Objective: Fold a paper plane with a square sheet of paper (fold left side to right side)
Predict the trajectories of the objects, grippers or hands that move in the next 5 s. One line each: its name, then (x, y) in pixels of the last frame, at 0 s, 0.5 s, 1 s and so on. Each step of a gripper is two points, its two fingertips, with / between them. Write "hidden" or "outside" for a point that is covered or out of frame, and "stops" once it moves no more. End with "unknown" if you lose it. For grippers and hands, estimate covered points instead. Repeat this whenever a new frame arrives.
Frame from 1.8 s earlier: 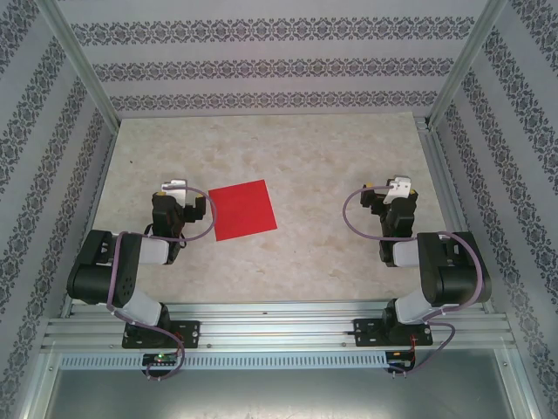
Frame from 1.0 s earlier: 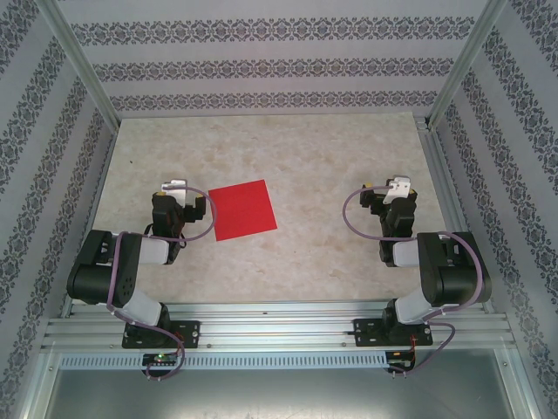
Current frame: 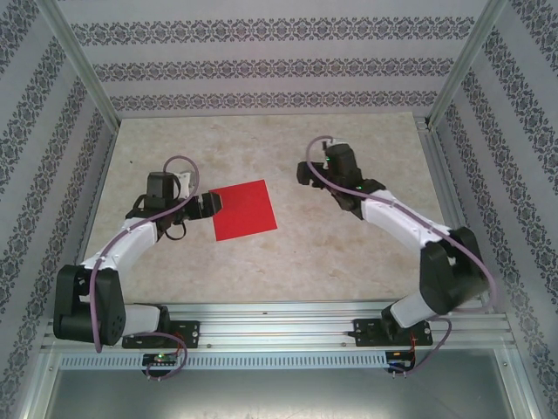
red square paper sheet: (242, 210) (242, 210) (241, 210) (239, 210) (235, 209) (248, 203) (274, 179) (276, 170) (269, 170) (271, 177) (274, 194)
robot's left gripper: (198, 206)/(219, 202) (219, 228)/(231, 222) (223, 229)/(234, 223) (223, 229)/(234, 223) (223, 229)/(234, 223) (216, 214)/(231, 208) (212, 189)/(228, 182) (233, 178)/(240, 171) (246, 177)/(250, 171) (248, 174)/(248, 174) (251, 194)/(251, 194)
robot's right gripper: (304, 169)/(330, 170) (253, 182)/(275, 180) (246, 195)/(269, 192) (243, 197)/(264, 195) (237, 206)/(251, 205) (248, 202)/(254, 203) (277, 175)/(280, 177) (273, 167)/(274, 169) (266, 169)/(266, 171) (273, 168)/(275, 171) (294, 179)/(307, 187)

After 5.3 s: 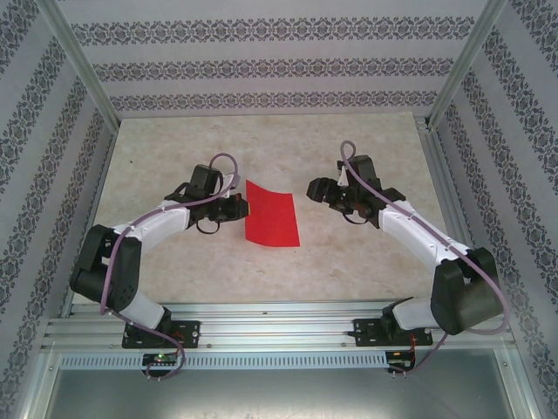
robot's left gripper: (249, 212)/(250, 212) (248, 210)/(248, 210) (250, 211)/(250, 211) (250, 213)/(250, 213) (248, 213)/(248, 213) (247, 213)/(248, 213) (235, 201)/(251, 207) (230, 210)/(246, 208) (237, 215)/(252, 211) (251, 211)/(266, 207) (259, 214)/(274, 211)
robot's right gripper: (309, 192)/(326, 200) (268, 192)/(281, 200) (249, 182)/(262, 191) (248, 188)/(260, 195) (251, 192)/(259, 196) (253, 194)/(257, 196) (255, 199)/(255, 199) (261, 197)/(261, 197) (269, 196)/(270, 196) (277, 195)/(278, 195) (282, 200)/(284, 201)

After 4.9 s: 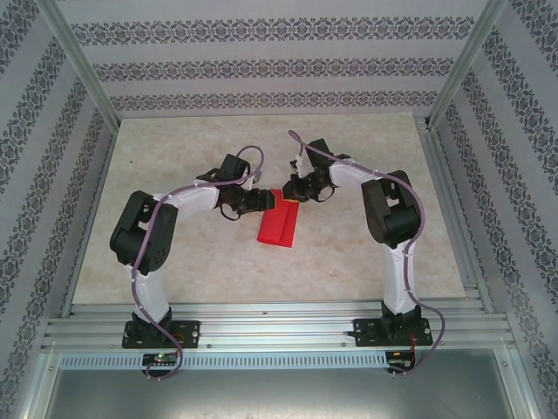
robot's right gripper: (282, 199)/(284, 200) (280, 198)/(285, 201) (281, 201)/(289, 206) (281, 202)/(289, 208) (279, 204)/(286, 210) (278, 207)/(284, 212) (278, 207)/(285, 212) (279, 208)/(286, 214) (279, 207)/(284, 211) (282, 210)/(282, 210) (290, 215)/(290, 215)

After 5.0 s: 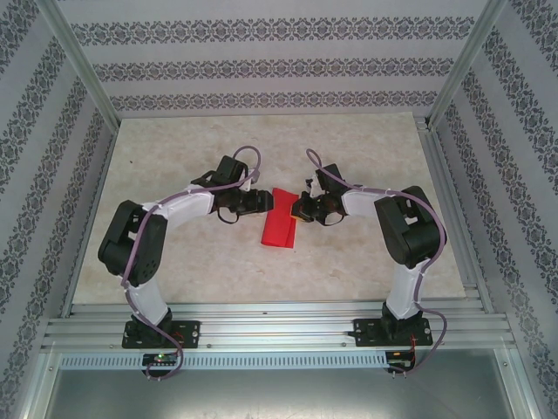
robot's left gripper: (258, 209)/(272, 207) (262, 220)/(276, 217) (268, 220)/(280, 217) stops
robot's right gripper: (291, 215)/(291, 215) (295, 214)/(295, 214) (295, 214)/(295, 214) (295, 215)/(295, 215) (295, 215)/(295, 215) (295, 215)/(295, 215) (295, 215)/(296, 215) (298, 211)/(302, 213) stops

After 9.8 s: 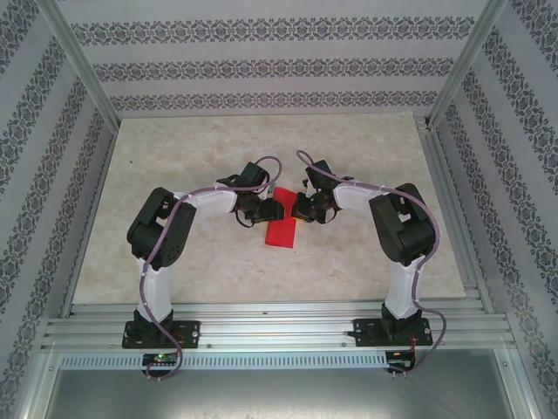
robot's left gripper: (270, 220)/(281, 219) (264, 210)/(273, 208) (277, 214)/(284, 211) (272, 220)/(279, 218) (271, 221)/(278, 219) (272, 221)/(278, 219) (272, 221)/(279, 220) (272, 224)/(280, 223) (271, 234)/(279, 234) (276, 245)/(283, 247) (273, 255)/(280, 256)
robot's right gripper: (293, 218)/(294, 218) (293, 218)/(294, 218) (293, 218)/(294, 218) (293, 218)/(294, 218) (291, 216)/(293, 217) (278, 195)/(279, 195) (279, 203)/(281, 204) stops

